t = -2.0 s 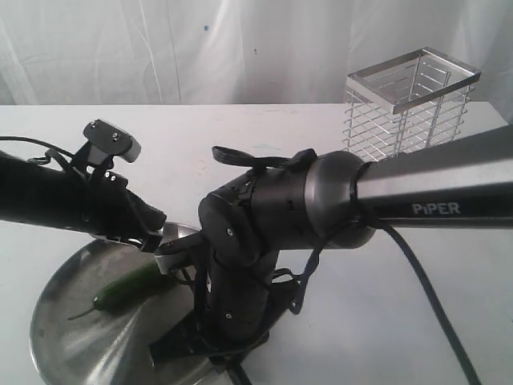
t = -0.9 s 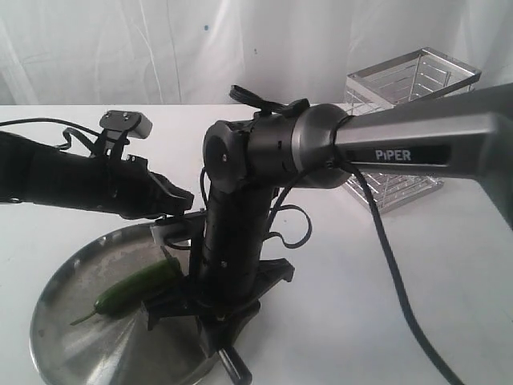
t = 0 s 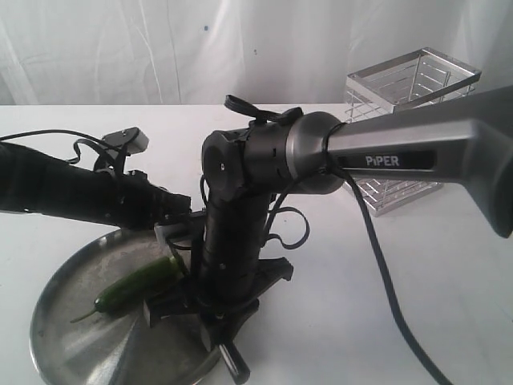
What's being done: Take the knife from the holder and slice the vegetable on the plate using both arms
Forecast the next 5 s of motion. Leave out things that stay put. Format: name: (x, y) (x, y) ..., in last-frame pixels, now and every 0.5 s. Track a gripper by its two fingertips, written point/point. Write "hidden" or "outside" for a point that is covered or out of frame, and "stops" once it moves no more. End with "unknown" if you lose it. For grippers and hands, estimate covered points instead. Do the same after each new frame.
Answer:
black-handled knife: (206, 316) (203, 312) (201, 311) (200, 310) (200, 311) (202, 314) (205, 317) (224, 334) (226, 336) stops
green cucumber: (135, 286) (135, 286) (135, 286) (135, 286) (136, 287) (138, 287) (147, 284) (164, 290) stops
round steel plate: (135, 309) (135, 309) (135, 309) (135, 309) (136, 309) (138, 309) (147, 306) (163, 313) stops
left gripper: (189, 210)/(191, 200) (191, 207)/(190, 197) (182, 219)/(182, 208) (174, 232)/(176, 220) (172, 240)/(174, 229) (173, 239)/(175, 228) (175, 247)/(176, 237) (184, 233)/(184, 225) (200, 243)/(198, 233) (204, 245)/(202, 234) (204, 245)/(203, 235)
right gripper: (209, 351)/(227, 342) (205, 345)/(224, 338) (203, 345)/(223, 338) (202, 345)/(222, 338) (202, 347)/(222, 339) (203, 351)/(223, 343) (208, 354)/(227, 346) (229, 367)/(247, 359) (231, 370)/(249, 361) stops

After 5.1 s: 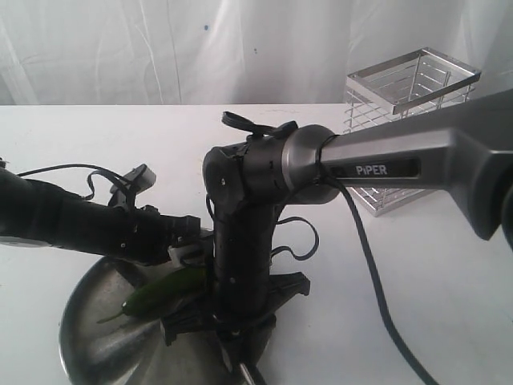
black-handled knife: (227, 338) (245, 354) (249, 352) (238, 334) (228, 332) (218, 334) (211, 335) (211, 336) (216, 336) (235, 328) (236, 328)
green cucumber: (165, 291) (189, 309) (192, 309) (182, 299) (175, 296) (169, 295) (164, 294) (164, 294) (165, 294) (177, 289) (178, 288)
round steel plate: (167, 315) (192, 328) (197, 330) stops
left gripper: (204, 245)/(203, 235) (195, 243)/(195, 234) (192, 232)/(192, 225) (178, 180)/(177, 172) (180, 189)/(178, 180) (185, 212)/(184, 203) (192, 232)/(191, 223) (203, 238)/(202, 231) (199, 231)/(199, 223) (186, 213)/(186, 204) (176, 217)/(176, 208)
right gripper: (231, 371)/(249, 363) (258, 383)/(275, 381) (263, 383)/(281, 382) (245, 375)/(263, 368) (234, 374)/(252, 367) (225, 376)/(243, 369) (218, 377)/(236, 371) (218, 378)/(236, 372) (224, 378)/(242, 371) (241, 370)/(259, 362) (242, 369)/(260, 361)

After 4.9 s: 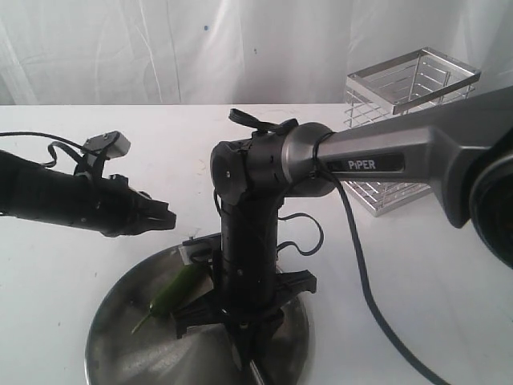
left gripper: (175, 225)/(176, 216) (179, 185)/(180, 176) (137, 159)/(136, 149) outside outside outside outside outside outside outside outside
right gripper: (242, 370)/(260, 362) (244, 366)/(262, 358) (252, 324)/(269, 314) outside outside outside outside outside outside outside outside

